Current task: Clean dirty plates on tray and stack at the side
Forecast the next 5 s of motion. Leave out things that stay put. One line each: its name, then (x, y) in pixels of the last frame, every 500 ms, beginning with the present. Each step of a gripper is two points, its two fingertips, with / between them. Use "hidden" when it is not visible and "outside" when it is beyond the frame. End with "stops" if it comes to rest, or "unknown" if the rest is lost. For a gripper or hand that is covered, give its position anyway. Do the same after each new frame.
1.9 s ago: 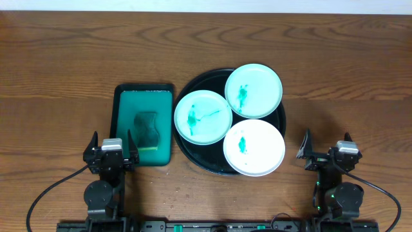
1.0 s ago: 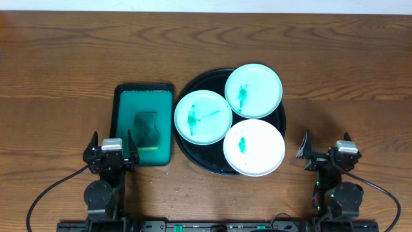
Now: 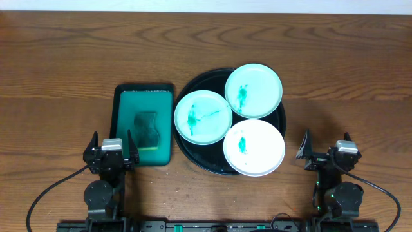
robot's left gripper: (100, 133)/(130, 133) (100, 133)/(130, 133) (100, 133)/(130, 133) (100, 133)/(130, 133) (100, 133)/(130, 133) (100, 133)/(130, 133) (100, 133)/(130, 133) (100, 133)/(130, 133) (101, 134)/(131, 134) (97, 117)/(128, 117) (111, 104)/(140, 107)

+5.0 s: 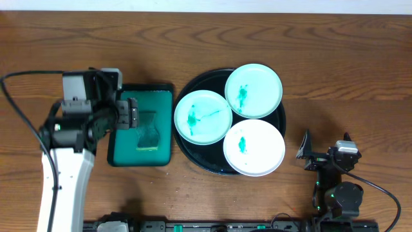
robot's left gripper: (111, 104)/(140, 107) (128, 126)/(154, 124) (129, 126)/(155, 124) (129, 126)/(155, 124) (130, 126)/(155, 124) (130, 126)/(155, 124) (130, 125)/(155, 124) (125, 124)/(151, 120) (119, 125)/(146, 118) stops
robot's right gripper: (308, 130)/(344, 134) (308, 130)/(344, 134) (308, 130)/(344, 134) (297, 132)/(333, 130) (294, 123)/(330, 114) (286, 115)/(317, 122) (282, 119)/(312, 128) (278, 109)/(308, 114) (231, 112)/(254, 109) (222, 116)/(238, 116) (227, 121)/(231, 121)

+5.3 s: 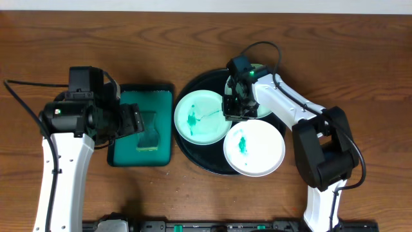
robot's left gripper: (119, 127)/(146, 120) (119, 127)/(146, 120) (124, 123)/(139, 119) (125, 121)/(142, 116) (129, 119)/(145, 115) (129, 116)/(147, 111) (137, 131)/(154, 127) (146, 128)/(162, 125) (146, 131)/(159, 129) (143, 129)/(160, 126) (138, 126)/(156, 123)

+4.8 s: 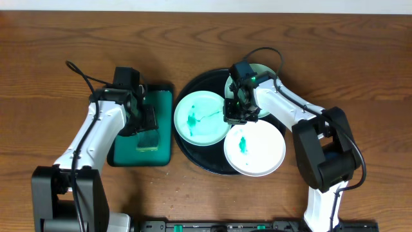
green sponge: (147, 131) (147, 131) (147, 131) (147, 129) (140, 111) (130, 84) (127, 79) (128, 82) (133, 102) (145, 105) (177, 115)
robot's left gripper: (141, 125)/(158, 122) (140, 132)/(154, 129) (144, 131)/(153, 128) (149, 130)/(150, 129) (142, 109)/(144, 109) (130, 92)/(132, 92) (128, 90)/(129, 90) (127, 89)/(129, 89) (131, 105)/(133, 104) (151, 112)/(153, 112) (186, 112)/(187, 112)

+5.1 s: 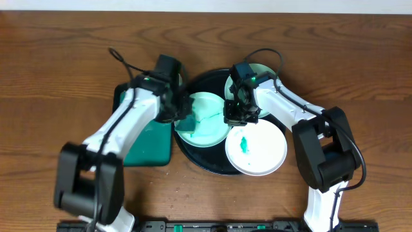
green sponge: (185, 117) (197, 120) (210, 124) (210, 127) (196, 125) (191, 125) (215, 129) (213, 131) (194, 119) (156, 114) (143, 124)
robot's left gripper: (189, 113)/(190, 113) (196, 115)/(197, 115) (225, 125)/(226, 125) (209, 134)/(210, 134) (188, 128)/(189, 128) (193, 120)/(195, 119) (223, 129)/(224, 129) (222, 131)/(223, 131) (205, 113)/(207, 113) (158, 107)/(160, 106) (139, 120)/(141, 120)

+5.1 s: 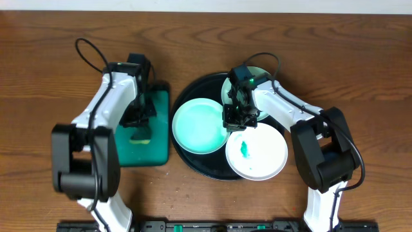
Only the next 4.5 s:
mint green plate: (201, 126) (201, 126) (201, 126) (200, 119) (216, 116) (213, 106) (209, 97) (220, 102) (230, 108) (217, 105)
robot's left gripper: (142, 123)/(143, 123) (135, 132)/(157, 126) (123, 117)/(149, 109) (111, 121)/(140, 112) stops
robot's right gripper: (229, 131)/(229, 131) (229, 131)/(229, 131) (227, 130)/(227, 130) (225, 125)/(225, 125) (246, 121)/(246, 121) (232, 115)/(232, 115) (239, 99)/(239, 99) (258, 101)/(258, 101) (259, 102)/(259, 102) (245, 94)/(245, 94)

